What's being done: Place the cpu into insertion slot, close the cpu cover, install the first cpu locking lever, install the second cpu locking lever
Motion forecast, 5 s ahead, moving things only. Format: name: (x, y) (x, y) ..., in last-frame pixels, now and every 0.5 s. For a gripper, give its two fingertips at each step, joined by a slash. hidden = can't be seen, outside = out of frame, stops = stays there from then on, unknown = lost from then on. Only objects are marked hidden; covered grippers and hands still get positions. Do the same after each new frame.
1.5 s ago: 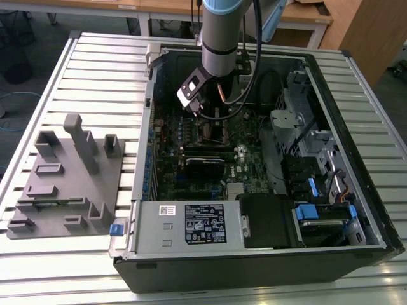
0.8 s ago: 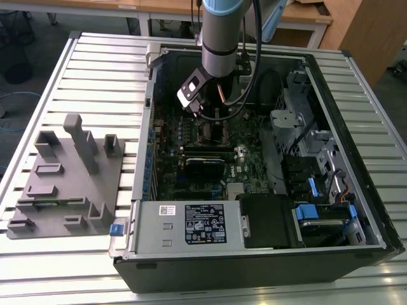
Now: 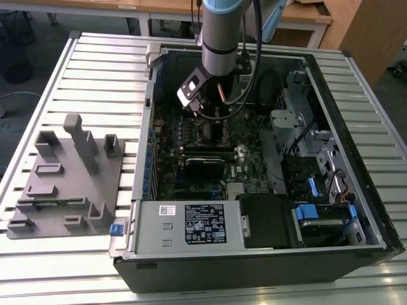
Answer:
black robot gripper: (214, 140)/(214, 124) (214, 139)/(214, 123) (214, 138)/(214, 122) (214, 137)/(214, 121) (214, 136)/(214, 123) (214, 135)/(214, 125) (214, 134)/(214, 126) (214, 132)/(214, 128) (214, 129)/(214, 126) stops

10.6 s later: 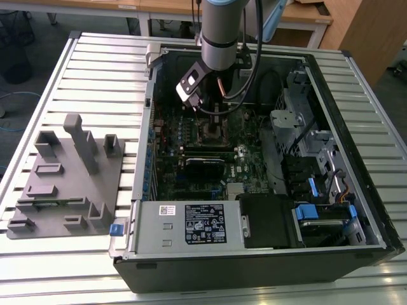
black robot gripper: (212, 132)/(212, 129) (212, 129)/(212, 127) (213, 127)/(213, 125) (213, 127)/(213, 124) (213, 126)/(213, 124) (213, 126)/(213, 123) (213, 125)/(213, 123) (213, 123)/(213, 120) (214, 120)/(214, 118) (214, 117)/(214, 114) (214, 114)/(214, 111)

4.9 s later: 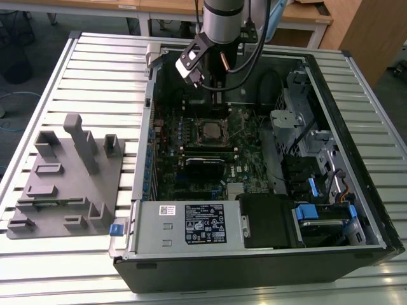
black robot gripper: (214, 114)/(214, 112) (215, 111)/(215, 109) (215, 108)/(215, 106) (215, 108)/(215, 105) (216, 108)/(216, 105) (217, 108)/(217, 105) (218, 108)/(218, 105) (220, 108)/(220, 105) (221, 108)/(221, 105) (223, 108)/(223, 106) (225, 109)/(225, 106)

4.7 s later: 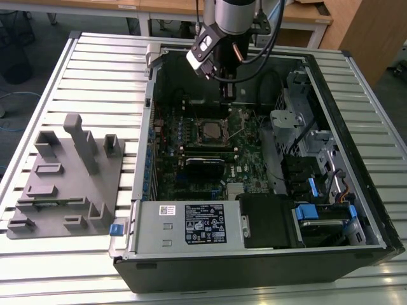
black robot gripper: (224, 109)/(224, 106) (225, 109)/(225, 106) (226, 109)/(226, 106) (227, 109)/(227, 106) (228, 109)/(228, 106) (230, 109)/(230, 106) (233, 109)/(233, 107) stops

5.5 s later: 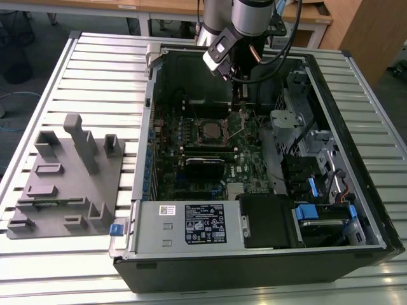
black robot gripper: (237, 109)/(237, 107) (237, 109)/(237, 107) (237, 109)/(237, 107) (239, 110)/(239, 107) (241, 110)/(241, 107) (245, 110)/(245, 108) (249, 111)/(249, 108) (254, 111)/(254, 108) (256, 111)/(256, 109) (256, 113)/(256, 110) (255, 116)/(255, 113)

